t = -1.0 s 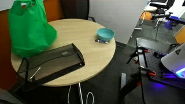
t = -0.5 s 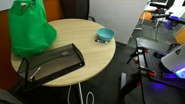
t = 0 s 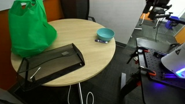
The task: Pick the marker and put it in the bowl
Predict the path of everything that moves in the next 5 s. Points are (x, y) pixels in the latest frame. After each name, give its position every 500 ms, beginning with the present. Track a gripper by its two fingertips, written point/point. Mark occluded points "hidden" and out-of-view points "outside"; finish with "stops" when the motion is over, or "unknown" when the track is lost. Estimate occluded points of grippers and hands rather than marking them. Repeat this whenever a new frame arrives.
black robot gripper: (145, 13)/(146, 6) (121, 36)/(121, 29) (108, 43)/(108, 39) (104, 45)/(102, 42) (99, 46)/(97, 44) (96, 46)/(93, 45) (95, 44)/(93, 43) (95, 45)/(93, 43) (96, 44)/(93, 42) (96, 43)/(94, 41) (96, 43)/(95, 41)

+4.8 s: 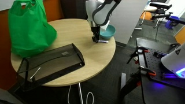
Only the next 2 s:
purple and white marker: (102, 41) (100, 43) (99, 37) (105, 32) (108, 28)
black robot gripper: (97, 42)/(95, 41) (95, 43)/(95, 41) (94, 37)/(94, 35) (100, 31)/(100, 29) (103, 27)/(103, 25)

